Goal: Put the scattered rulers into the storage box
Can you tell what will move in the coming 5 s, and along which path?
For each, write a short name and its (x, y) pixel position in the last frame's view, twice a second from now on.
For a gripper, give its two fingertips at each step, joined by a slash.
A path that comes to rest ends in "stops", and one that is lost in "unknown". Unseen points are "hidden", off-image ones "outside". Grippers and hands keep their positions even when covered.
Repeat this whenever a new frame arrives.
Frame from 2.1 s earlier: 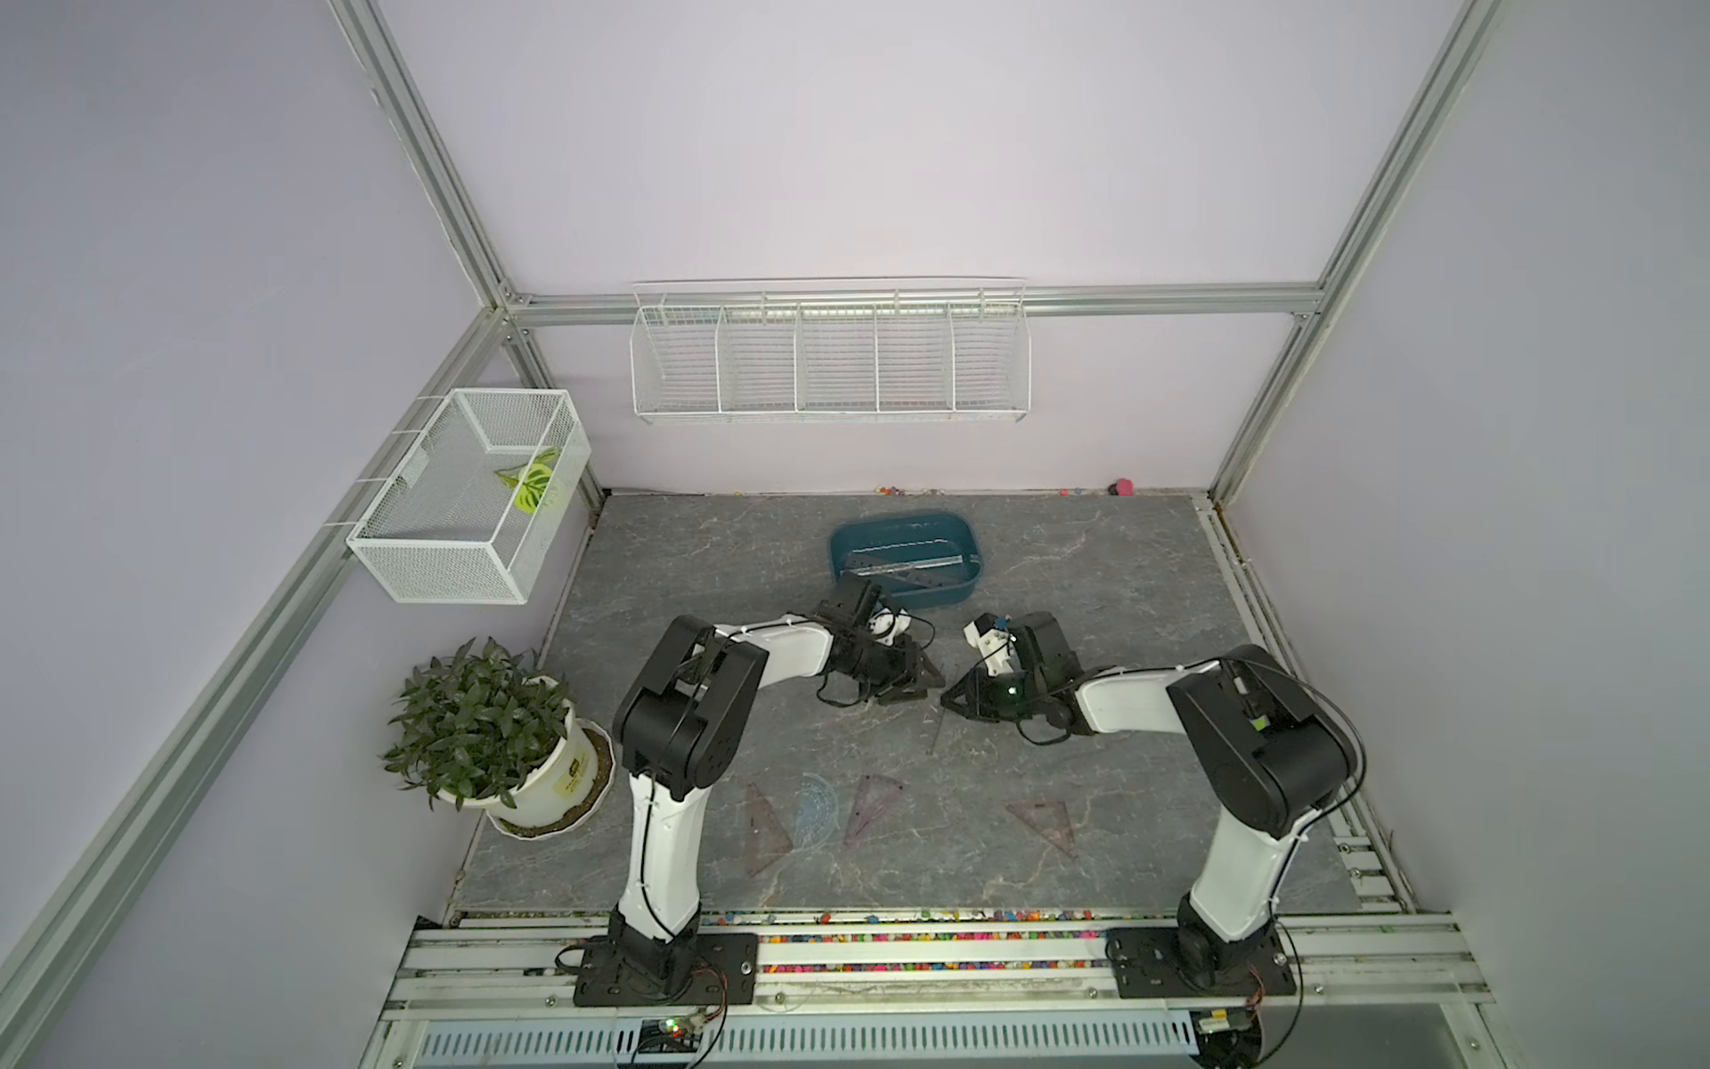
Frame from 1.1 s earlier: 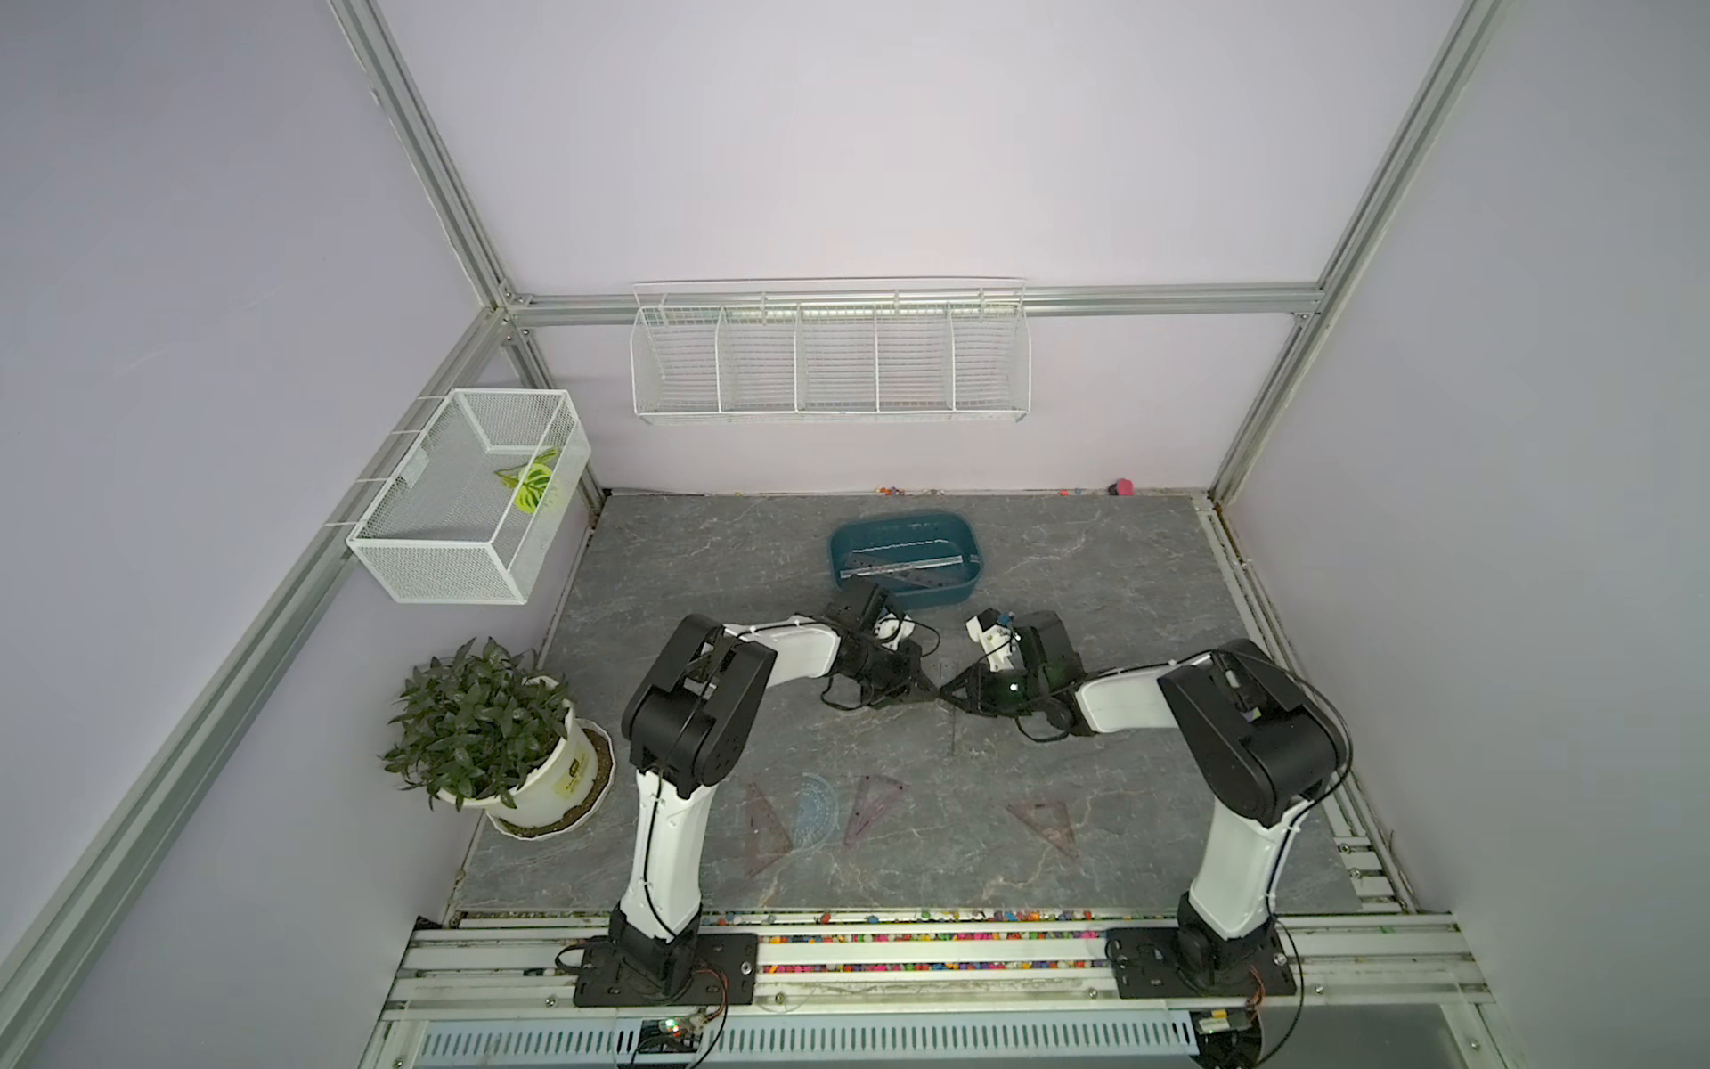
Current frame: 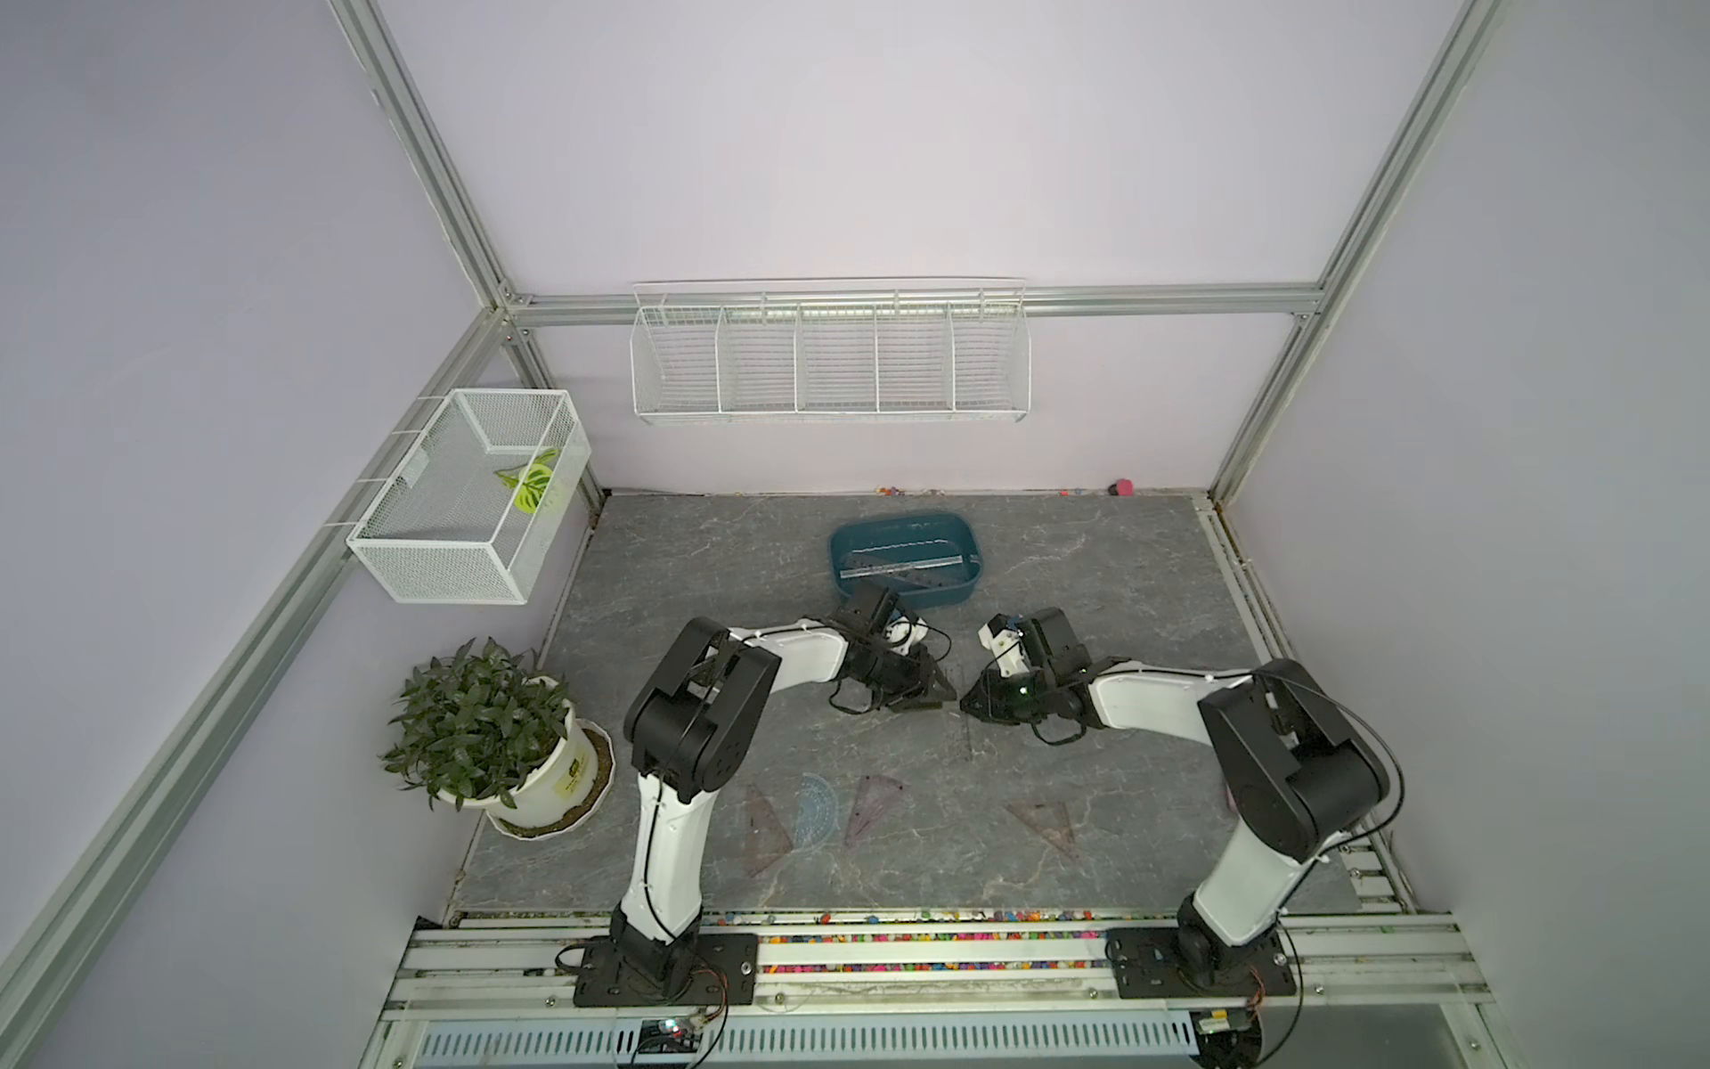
robot's left gripper: (940, 704)/(955, 697) (941, 704)/(957, 696) (935, 701)/(949, 693) (935, 701)/(949, 693) (935, 701)/(950, 692) (936, 702)/(952, 692) (940, 699)/(942, 698) (951, 704)/(952, 703) (897, 695)/(914, 688) stops

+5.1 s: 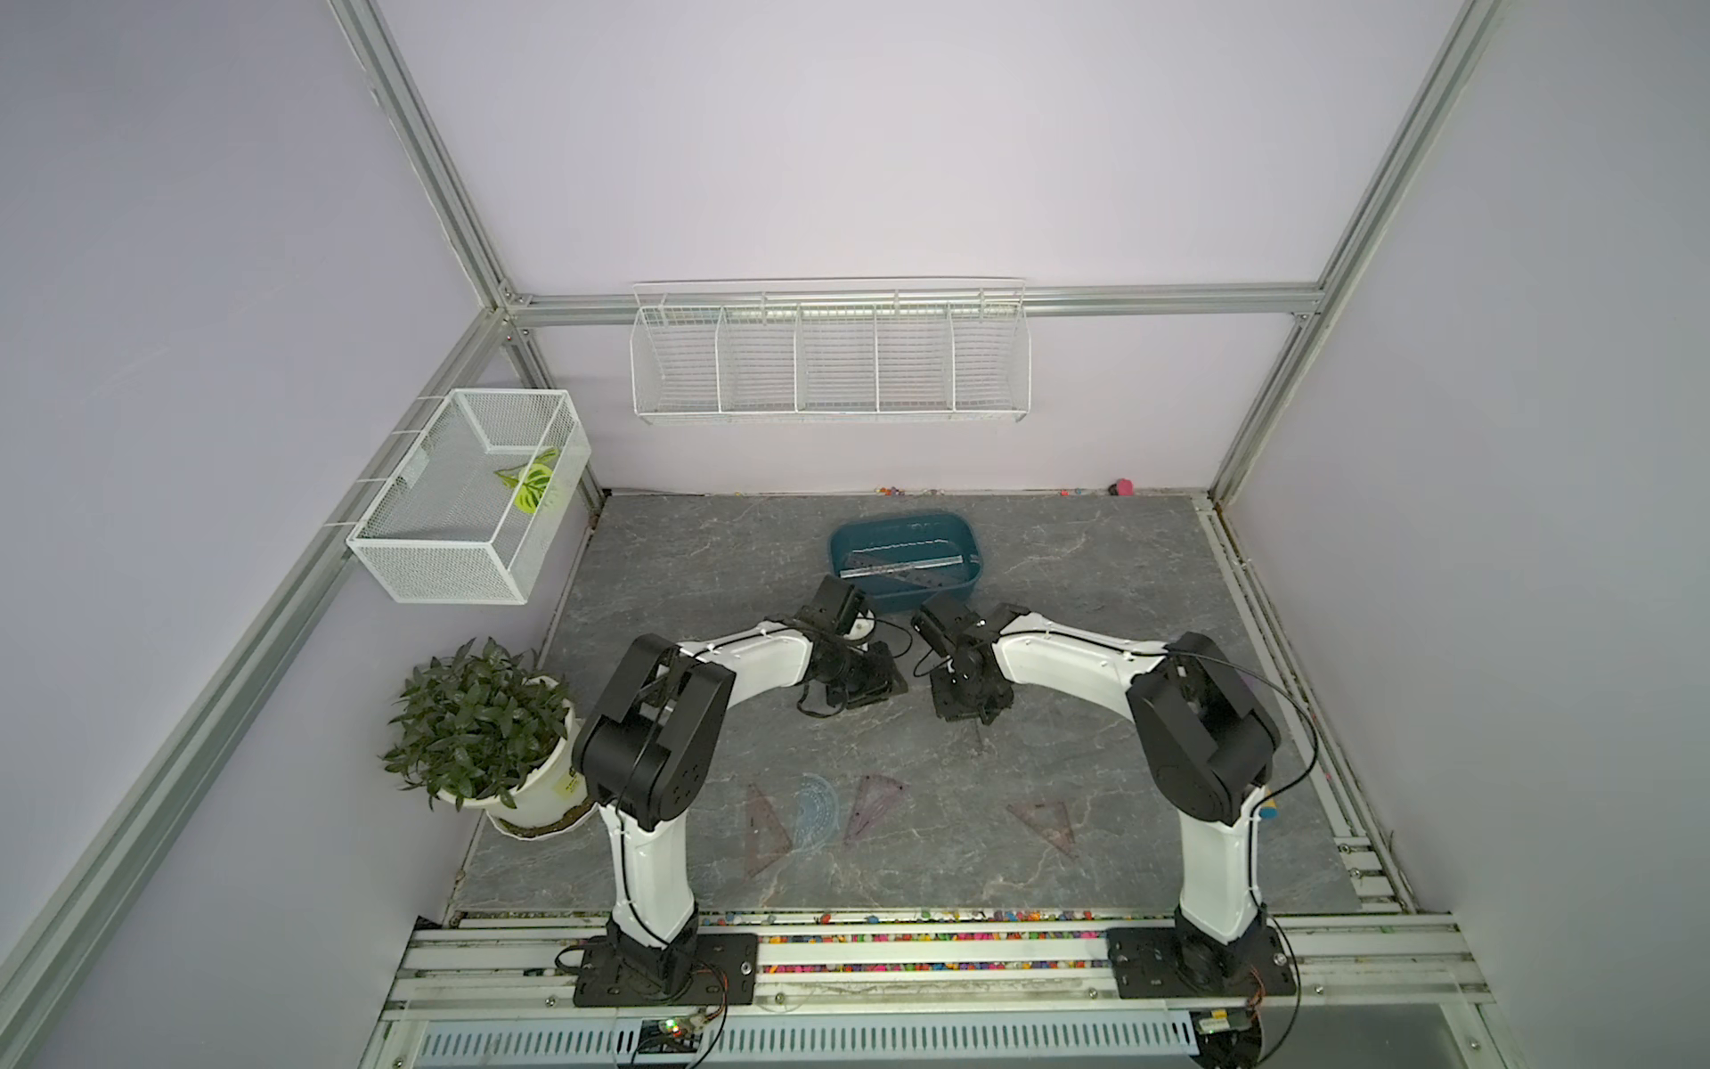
clear ruler: (975, 724) (975, 724) (972, 724) (970, 724) (967, 724) (963, 724) (954, 684) (943, 622) (931, 561) stops
robot's left gripper: (887, 695)/(907, 687) (888, 695)/(908, 687) (911, 701)/(939, 690) (929, 694)/(960, 682) (949, 692)/(974, 680) (956, 695)/(969, 689) (959, 696)/(961, 696) (935, 564)/(937, 562) (919, 537)/(920, 534) (923, 528)/(923, 526) (925, 546)/(932, 527)
robot's right gripper: (954, 709)/(974, 706) (948, 697)/(966, 695) (967, 700)/(970, 700) (969, 707)/(971, 707) (966, 704)/(968, 704) (964, 697)/(966, 698) (980, 697)/(982, 698) (1006, 700)/(1008, 700) stops

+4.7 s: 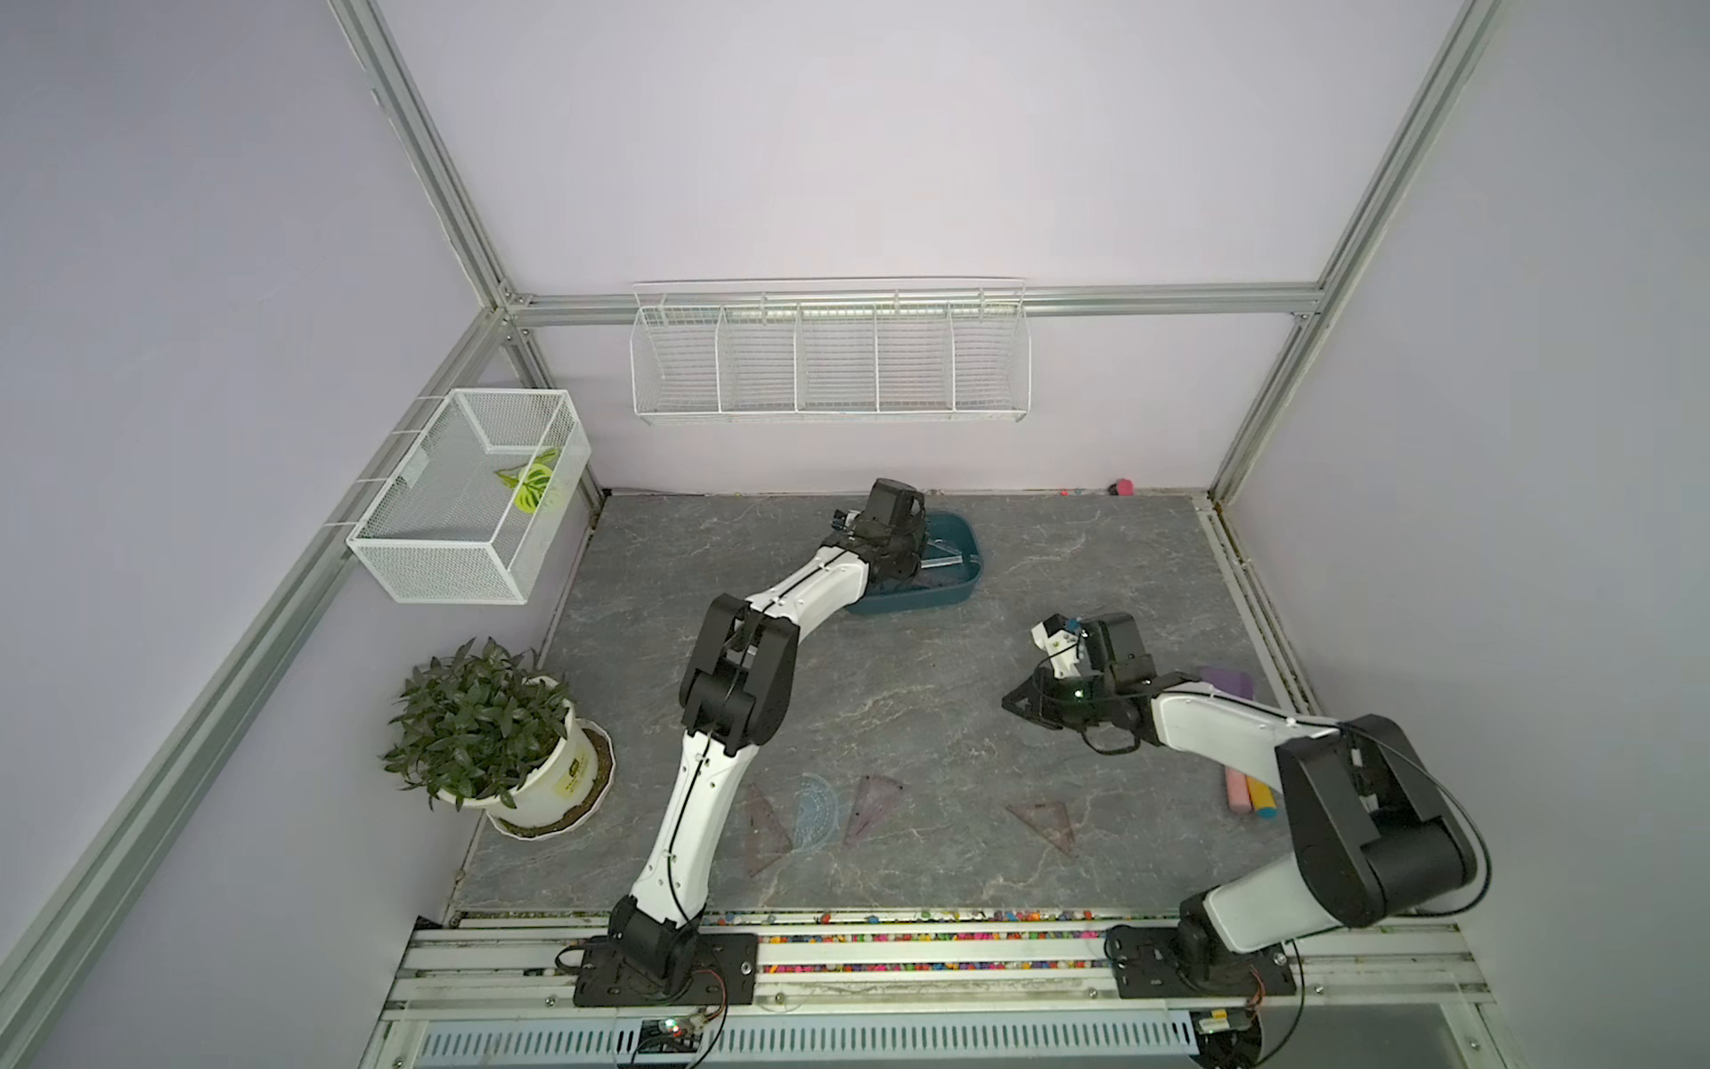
pink triangle ruler: (1047, 820) (1047, 820) (1047, 820) (1044, 812) (1029, 771) (1013, 730) (1020, 726) (1018, 724) (1006, 722) (981, 719) (972, 719)
robot's left gripper: (923, 538)/(926, 532) (924, 551)/(933, 532) (919, 559)/(952, 543) (923, 608)/(964, 599) (919, 618)/(960, 609) (914, 622)/(954, 612) (921, 646)/(959, 637) (935, 681)/(970, 675) (935, 687)/(971, 681) (922, 697)/(958, 690) (927, 700)/(961, 692)
robot's right gripper: (1003, 703)/(1005, 703) (1003, 701)/(1004, 702) (1018, 747)/(1039, 745) (1049, 837)/(1097, 831) (1034, 817)/(1065, 812) (991, 726)/(1016, 725) (1015, 722)/(1034, 724) (1024, 732)/(1029, 732) (1019, 723)/(1026, 725) (984, 726)/(991, 727) (984, 716)/(990, 717)

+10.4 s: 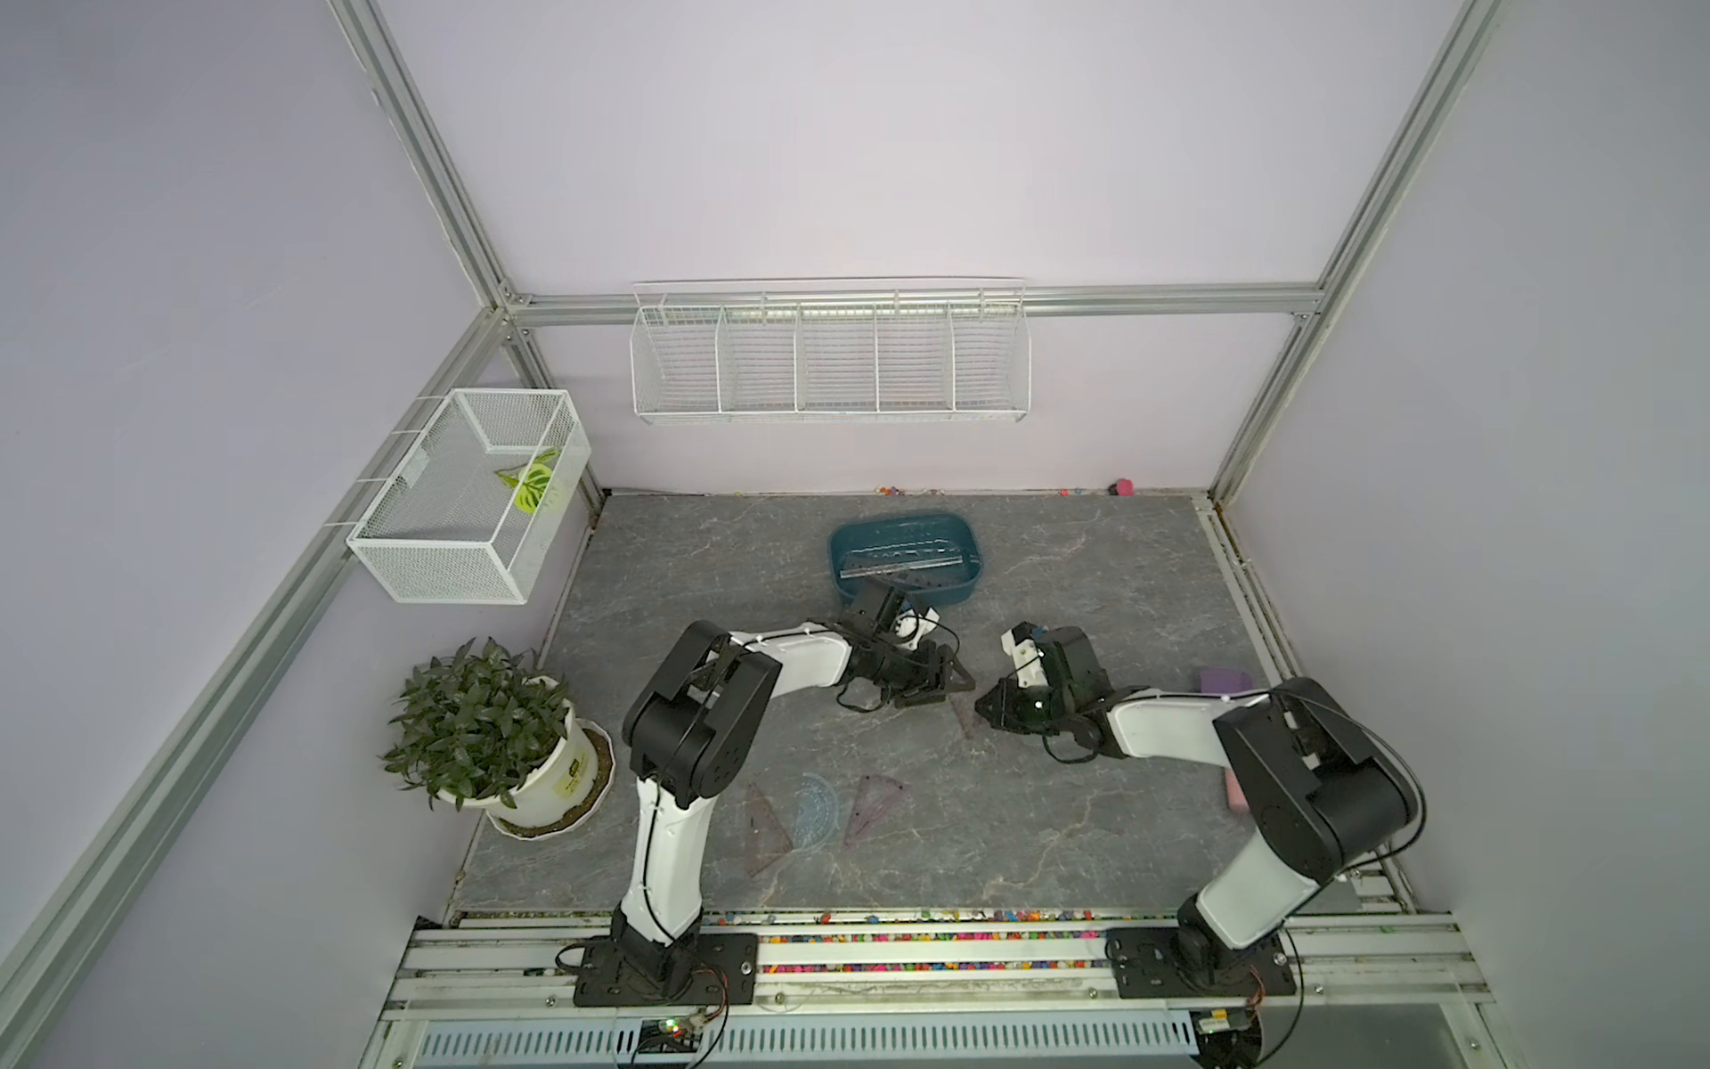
pink triangle ruler: (972, 714) (970, 710) (968, 706) (967, 705) (965, 703) (965, 702) (965, 701) (960, 702) (936, 596) (932, 554) (932, 556)
robot's left gripper: (943, 697)/(973, 686) (932, 695)/(961, 681) (932, 695)/(961, 681) (935, 689)/(964, 676) (940, 685)/(964, 674) (949, 680)/(964, 674) (958, 678)/(964, 676) (957, 683)/(958, 683) (935, 580)/(937, 579) (930, 540)/(931, 539) (933, 540)/(934, 539)
robot's right gripper: (975, 706)/(979, 707) (974, 706)/(977, 706) (977, 711)/(980, 711) (976, 711)/(979, 711) (973, 709)/(976, 709) (973, 708)/(976, 709) (973, 709)/(976, 709) (1002, 707)/(1006, 708) stops

